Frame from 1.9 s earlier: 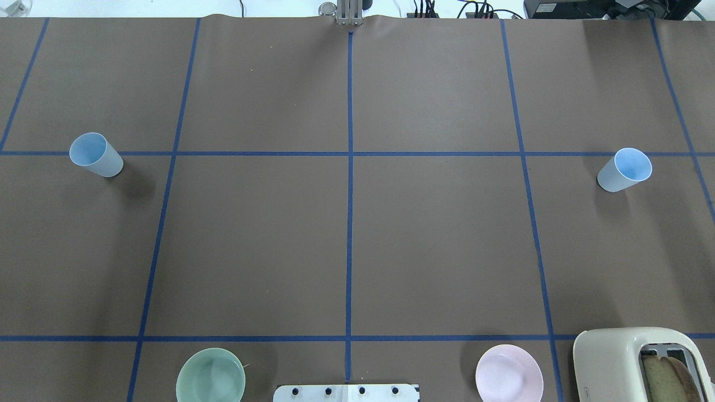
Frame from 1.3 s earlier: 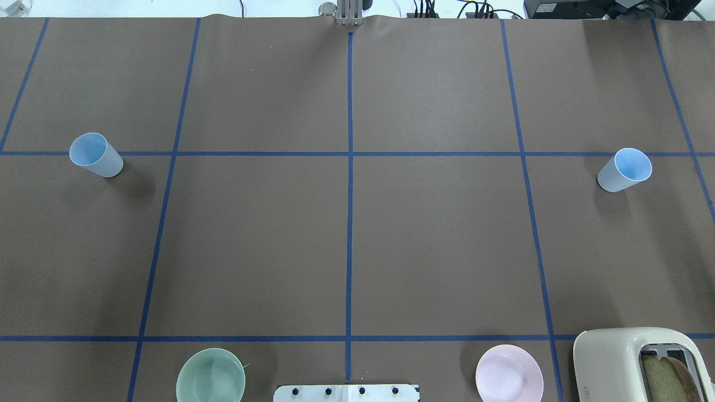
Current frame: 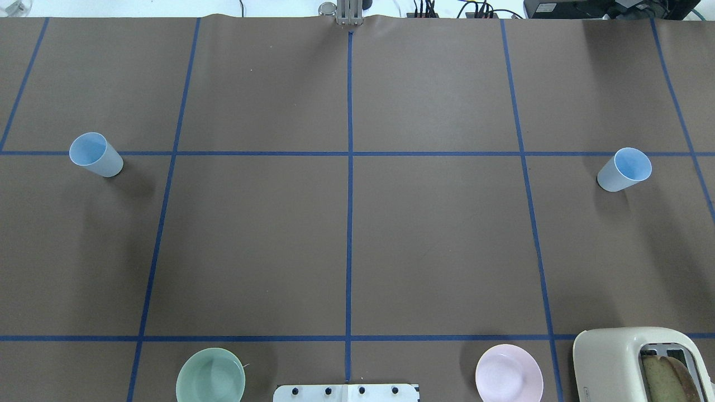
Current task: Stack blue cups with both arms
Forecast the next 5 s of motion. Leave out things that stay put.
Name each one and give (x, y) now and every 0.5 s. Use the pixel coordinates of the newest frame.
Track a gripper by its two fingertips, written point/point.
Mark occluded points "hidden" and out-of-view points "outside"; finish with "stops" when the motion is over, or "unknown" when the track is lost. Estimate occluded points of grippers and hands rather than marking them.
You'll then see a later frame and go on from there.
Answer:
light blue cup: (96, 155) (96, 155) (96, 155) (104, 154) (142, 138) (218, 139) (312, 181) (355, 205) (354, 209) stops
robot's left gripper: outside/(5, 130) (39, 140)/(78, 141) (54, 142)/(90, 144) (84, 150)/(93, 152) (114, 137)/(115, 137) (226, 140)/(227, 140) (327, 188)/(328, 188) (338, 205)/(339, 205) (336, 211)/(342, 211) (325, 195)/(349, 194) (218, 145)/(266, 147)

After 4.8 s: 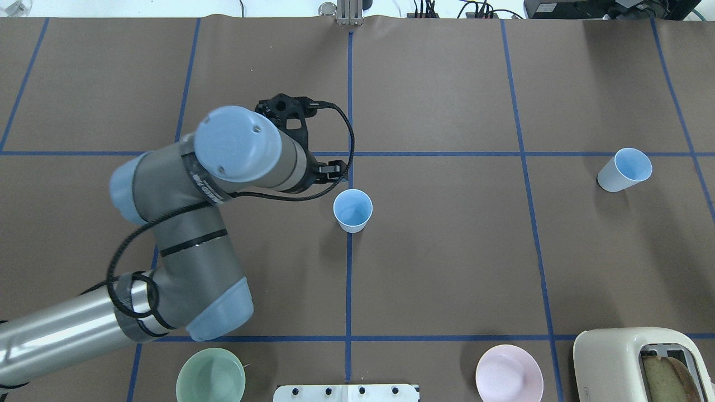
light blue cup: (624, 170) (624, 170) (624, 170) (624, 170) (624, 170) (624, 170) (624, 170) (620, 163) (585, 137) (473, 132) (387, 158)
robot's left gripper: (264, 164)/(309, 163) (90, 101)/(139, 112) outside outside outside outside outside outside outside outside outside
robot's right gripper: outside (706, 112)/outside (667, 121)/(707, 112) (657, 141)/(698, 130) (648, 161)/(686, 148) (633, 163)/(668, 150) (630, 162)/(649, 154) (634, 153)/(635, 153) (614, 125)/(615, 125) (494, 118)/(495, 118) (395, 159)/(397, 159)

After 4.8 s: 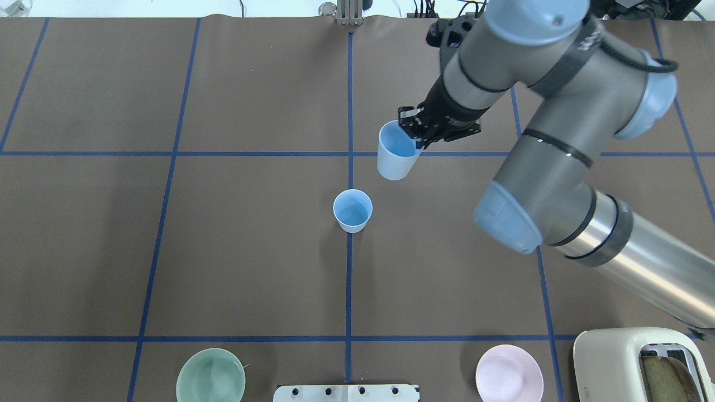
light blue cup: (399, 150) (365, 176) (345, 197) (349, 204) (352, 208) stops
robot's right gripper: (421, 143)/(422, 144) (368, 178)/(369, 178) (365, 192)/(366, 192) (369, 202)/(370, 202) (367, 204)/(372, 204) (356, 183)/(391, 184) (428, 110)/(476, 105) (576, 67)/(622, 54) (709, 109)/outside outside outside

